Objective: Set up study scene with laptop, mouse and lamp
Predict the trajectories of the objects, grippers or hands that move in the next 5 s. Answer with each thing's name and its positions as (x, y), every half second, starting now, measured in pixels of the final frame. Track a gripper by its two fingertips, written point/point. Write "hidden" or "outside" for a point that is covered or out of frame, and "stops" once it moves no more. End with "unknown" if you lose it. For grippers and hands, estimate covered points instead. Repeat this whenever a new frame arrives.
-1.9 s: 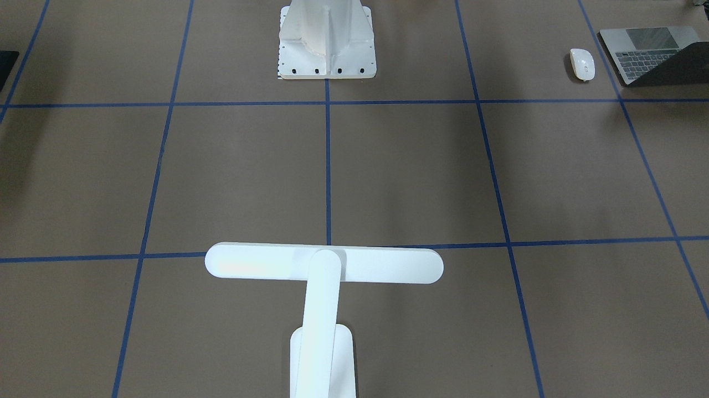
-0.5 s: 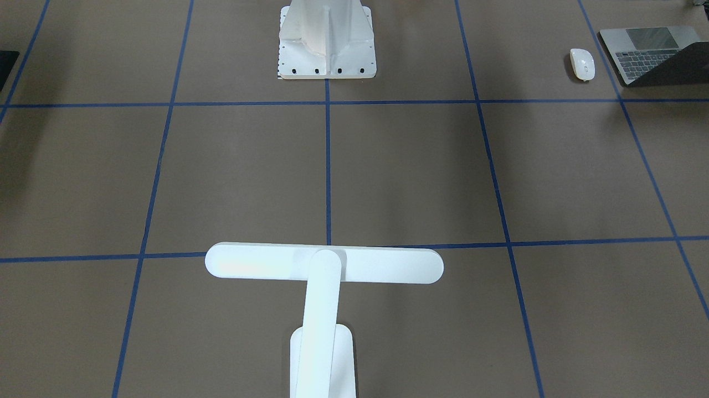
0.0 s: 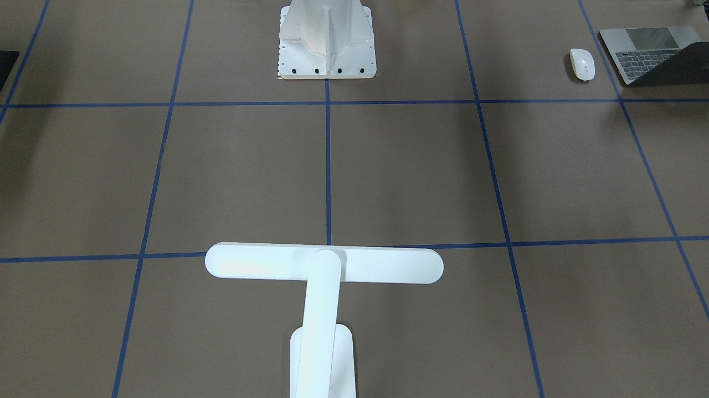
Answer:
grey laptop: (660, 57) (660, 57) (660, 57) (660, 57) (660, 57) (661, 57) (662, 56) (668, 60) (676, 72) (673, 105) (670, 137)

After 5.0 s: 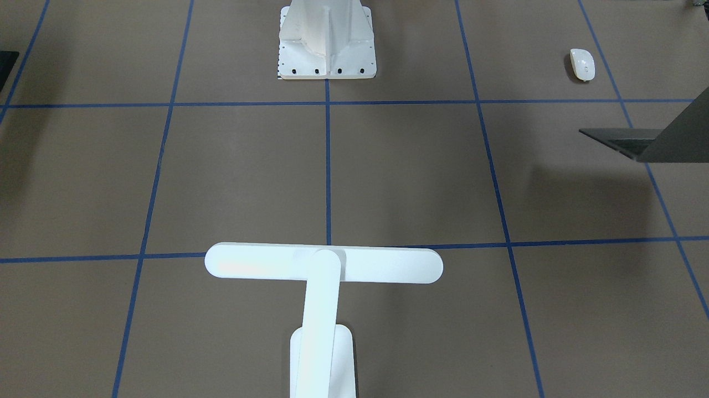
grey laptop: (670, 138) (589, 154) (508, 169) (443, 184) (420, 197) (405, 205) stops
robot's left gripper: outside (679, 130)/(680, 134) (533, 161)/(534, 164) (449, 171)/(449, 175) (426, 202)/(427, 206) (420, 217)/(420, 220) (414, 218)/(414, 223) (412, 202)/(414, 237) (438, 174)/(441, 222) (518, 140)/(508, 175) (612, 136)/(583, 148)

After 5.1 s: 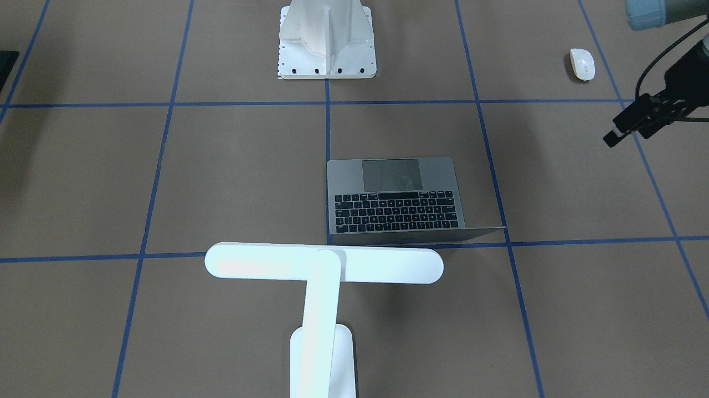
robot's left gripper: (639, 136)/(606, 144) outside/(671, 128) outside/(701, 120) outside/(704, 114) outside/(707, 109) outside/(707, 107) outside/(708, 105) outside stops

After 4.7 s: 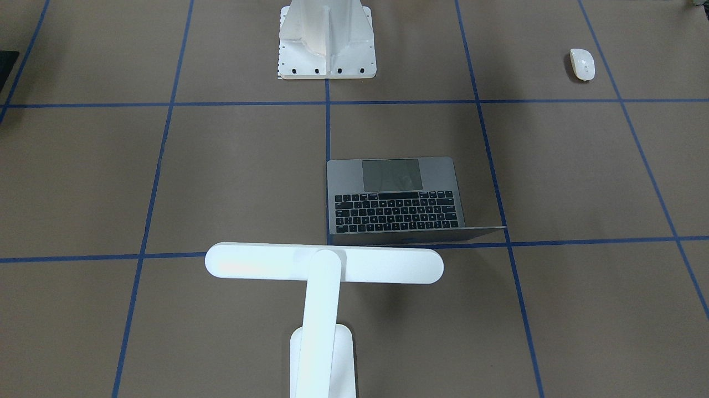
black mouse pad: (7, 66) (7, 66) (8, 73) (13, 93) (26, 119) (62, 152) (105, 175) (164, 170) (223, 166) (264, 170) (267, 191)
robot's right gripper: outside outside outside outside outside (25, 158)/(25, 158) (119, 165)/(119, 165) (222, 152)/(222, 152) (266, 140)/(266, 140) (269, 173)/(269, 173) (280, 209)/(280, 209)

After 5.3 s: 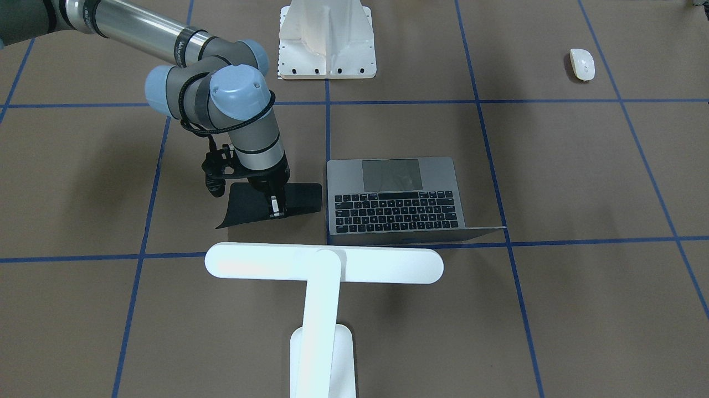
black mouse pad: (269, 203) (275, 215) stops
robot's left gripper: outside outside outside outside outside outside outside/(700, 103) (668, 110)/(632, 107) (635, 79)/(601, 77) (605, 63)/(573, 62) (602, 59)/(571, 58)
robot's right gripper: (284, 219)/(284, 219) (288, 233)/(288, 233) (290, 241)/(289, 233) (293, 248)/(287, 216) (267, 235)/(252, 204) (205, 204)/(173, 183) (92, 177)/(47, 166) outside outside stops

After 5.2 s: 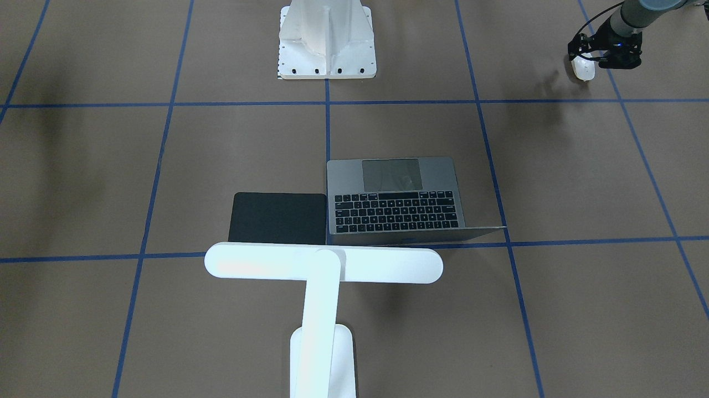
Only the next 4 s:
white computer mouse: (582, 64) (582, 64) (582, 64) (582, 64) (577, 48) (564, 52) (524, 72) (481, 94) (410, 123)
robot's left gripper: (603, 59)/(571, 58) (602, 62)/(572, 60) (597, 63)/(568, 61) (591, 63)/(571, 61) (584, 45)/(565, 42) (568, 51)/(550, 47) (537, 69)/(518, 66) (491, 91)/(470, 89) (421, 116)/(396, 115)

